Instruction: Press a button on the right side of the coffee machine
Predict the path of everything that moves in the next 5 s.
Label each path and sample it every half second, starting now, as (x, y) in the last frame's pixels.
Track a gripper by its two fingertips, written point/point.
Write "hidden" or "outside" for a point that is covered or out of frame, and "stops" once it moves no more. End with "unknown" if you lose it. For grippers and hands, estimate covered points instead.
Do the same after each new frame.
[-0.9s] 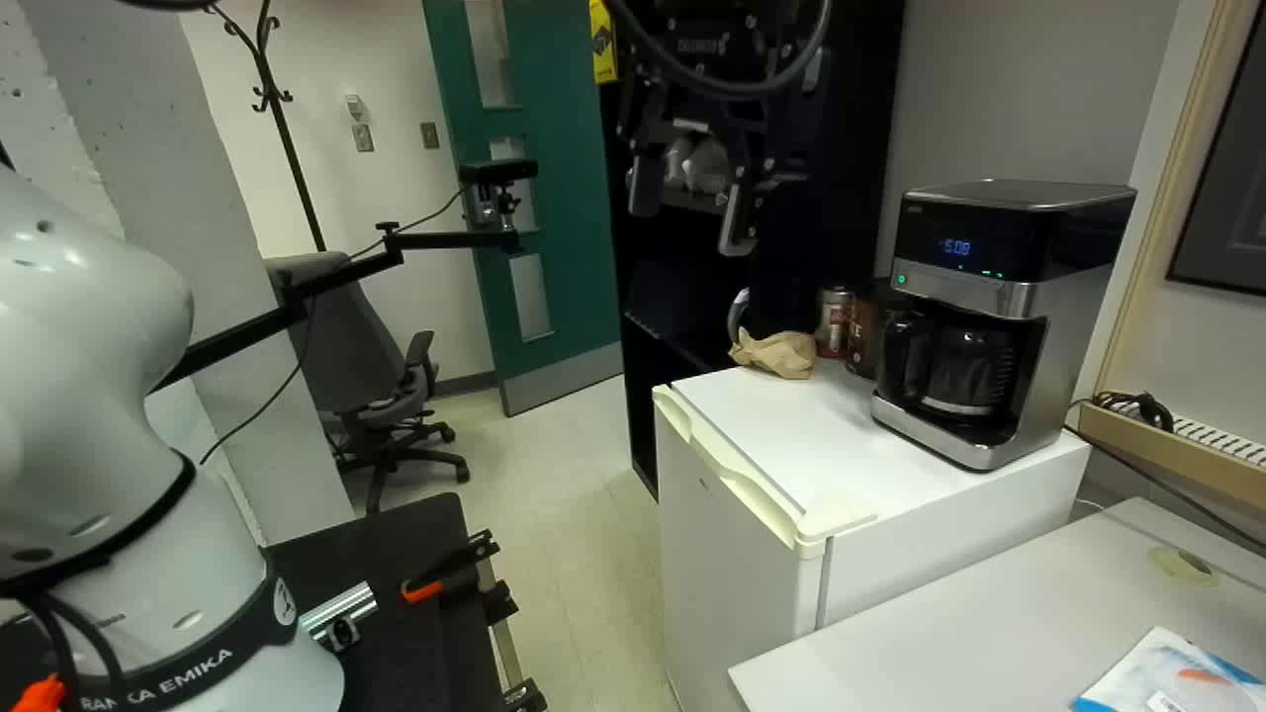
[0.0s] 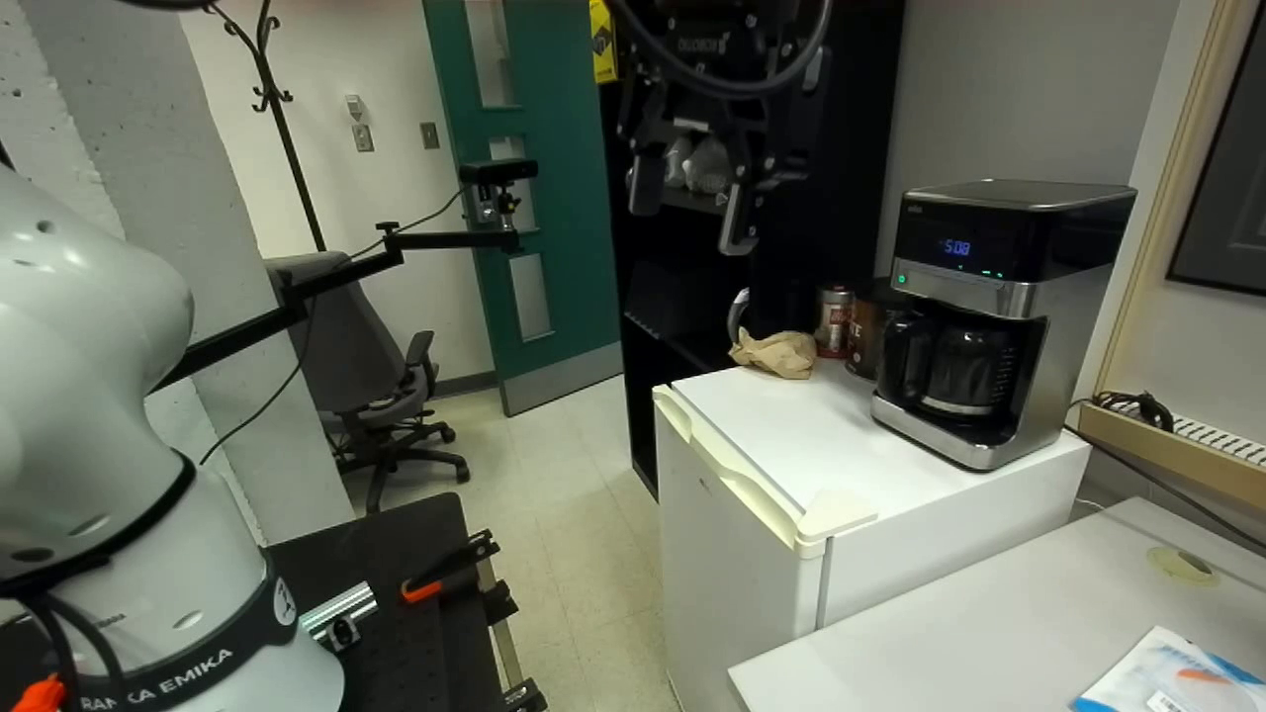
gripper: (737, 257)/(652, 223) (737, 257)/(652, 223) (777, 271)/(687, 241) (855, 296)/(770, 289) (870, 294)/(845, 299) (894, 288)/(893, 288) (962, 266)/(961, 267) (965, 280)/(965, 280) stops

